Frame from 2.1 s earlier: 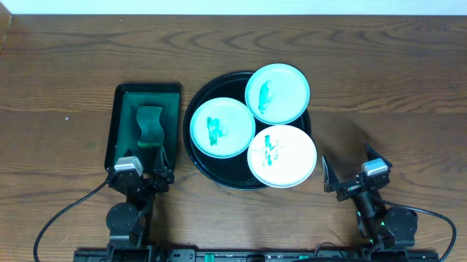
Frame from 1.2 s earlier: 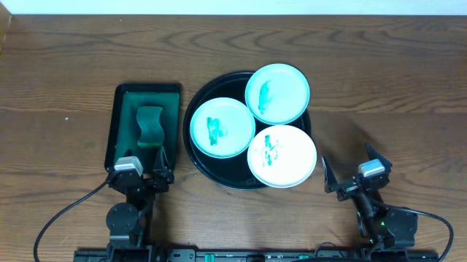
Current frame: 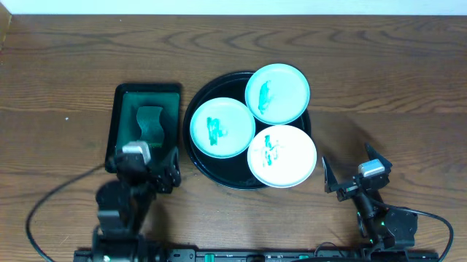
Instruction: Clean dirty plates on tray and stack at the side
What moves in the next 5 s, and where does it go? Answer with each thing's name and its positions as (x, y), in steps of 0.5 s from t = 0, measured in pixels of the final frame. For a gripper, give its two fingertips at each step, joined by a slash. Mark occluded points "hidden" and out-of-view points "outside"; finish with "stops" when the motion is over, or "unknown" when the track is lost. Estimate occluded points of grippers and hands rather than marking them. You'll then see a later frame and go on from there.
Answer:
robot's left gripper: (147, 148)/(176, 149) (147, 141)/(178, 136) (150, 142)/(181, 136) (150, 141)/(181, 135) (151, 136)/(181, 130) stops
robot's right gripper: (324, 157)/(363, 144) (324, 157)/(363, 144) (324, 157)/(363, 144) (318, 160)/(355, 144) (300, 180)/(325, 153) (284, 132)/(301, 118) (268, 119)/(298, 103) (244, 119)/(267, 107) (246, 126)/(274, 124) (236, 127)/(258, 125) (237, 122)/(258, 122)

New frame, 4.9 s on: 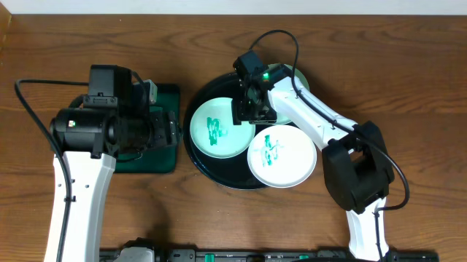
green sponge: (150, 127) (150, 127) (150, 127) (150, 127) (150, 127) (150, 127) (150, 128) (150, 119) (123, 67) (116, 56) (116, 56)
robot's left gripper: (151, 136)/(181, 130) (151, 136)/(181, 130) (151, 136)/(181, 130) (151, 132)/(175, 128) (138, 123)/(154, 120) (146, 131)/(156, 129) (153, 130)/(154, 130) (150, 117)/(151, 116) (123, 76)/(125, 75) (116, 68)/(119, 68) (116, 68)/(118, 68)
robot's right gripper: (236, 121)/(257, 121) (239, 128)/(257, 129) (247, 130)/(247, 130) (248, 131)/(248, 131) (248, 132)/(248, 132) stops

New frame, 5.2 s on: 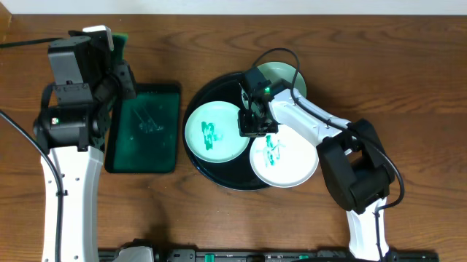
green sponge: (116, 56) (116, 56) (119, 73) (146, 95) (188, 116) (203, 129) (220, 136) (222, 130) (210, 126) (219, 126) (224, 126)
robot's left gripper: (116, 68)/(118, 68) (116, 67)/(118, 67) (117, 72)/(119, 72) (142, 108)/(144, 107) (190, 120)/(192, 120) (203, 133)/(204, 132) (221, 138)/(223, 138) (230, 139)/(231, 139) (200, 129)/(201, 128) (232, 134)/(233, 134) (220, 124)/(221, 124)

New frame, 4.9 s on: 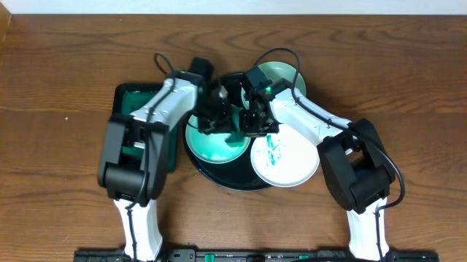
green sponge: (235, 126) (201, 126) (222, 135) (237, 129) (239, 126) (228, 132) (202, 134) (189, 127) (181, 123) (177, 123) (172, 122)
mint green plate: (218, 132) (218, 132) (218, 132) (218, 132) (218, 132) (218, 132) (218, 132) (218, 133) (222, 131) (230, 126) (238, 120)
robot's left gripper: (233, 129)/(234, 128) (193, 134)/(194, 133) (219, 141)/(220, 140) (240, 130)/(241, 129) (240, 128)/(241, 128) (223, 139)/(224, 139) (195, 141)/(196, 141) (186, 134)/(187, 133) (177, 121)/(179, 120) (175, 121)/(177, 121) (172, 121)/(174, 121)
robot's right gripper: (249, 135)/(249, 135) (249, 135)/(249, 135) (249, 135)/(249, 135) (249, 135)/(249, 135) (249, 135)/(249, 135) (249, 136)/(249, 136) (249, 136)/(249, 136) (249, 136)/(249, 136) (249, 135)/(249, 135) (259, 117)/(259, 117) (268, 105)/(268, 105)

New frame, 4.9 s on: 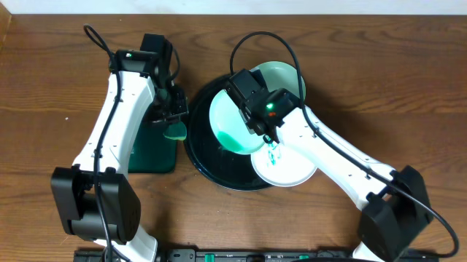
green sponge: (174, 122) (155, 122) (142, 124) (142, 124) (142, 124) (142, 125) (143, 125) stops
mint green plate: (237, 122) (244, 109) (244, 106) (244, 105) (243, 104) (243, 104) (244, 106) (244, 108) (290, 79) (369, 83) (377, 96)
robot's left gripper: (173, 121)/(175, 121) (151, 120)/(153, 120) (139, 124)/(140, 123) (139, 124)/(140, 123) (139, 124)/(140, 123) (139, 124)/(140, 123) (139, 124)/(140, 124) stops
robot's right gripper: (266, 107)/(266, 107) (272, 95)/(272, 95) (258, 95)/(258, 95) (257, 95)/(257, 95) (257, 95)/(257, 95) (251, 97)/(251, 97) (248, 101)/(248, 101) (250, 105)/(250, 105) (322, 75)/(322, 75) (419, 88)/(419, 88) (403, 109)/(410, 114)

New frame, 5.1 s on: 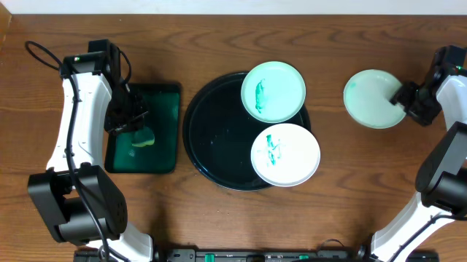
green sponge: (143, 129) (143, 129) (143, 129) (143, 129) (149, 128) (163, 124) (178, 121) (210, 131) (248, 148) (258, 151) (234, 150)
mint green plate: (273, 92) (273, 92) (273, 92) (273, 92) (272, 91) (270, 89) (267, 87) (266, 86) (266, 85) (267, 86) (271, 87)
white plate: (285, 155) (285, 155) (285, 155) (285, 155) (280, 154) (268, 153) (256, 151) (250, 150) (250, 150) (248, 149) (244, 148)
robot's left gripper: (139, 128)/(140, 127) (139, 128)/(140, 127) (139, 128)/(140, 127) (139, 128)/(140, 127) (139, 128)/(140, 127) (139, 128)/(141, 127) (169, 120)/(171, 119) (221, 135)/(222, 134) (246, 148)/(247, 148) (272, 153)/(274, 153) (235, 154)/(236, 153)
robot's right gripper: (394, 103)/(414, 118) (392, 87)/(419, 102) (332, 133)/(357, 142) (312, 157)/(328, 164) (316, 158)/(316, 158) (286, 153)/(286, 153) (280, 153)/(280, 153) (279, 151)/(279, 151) (278, 152)/(278, 152) (278, 152)/(278, 152) (273, 155)/(273, 155)

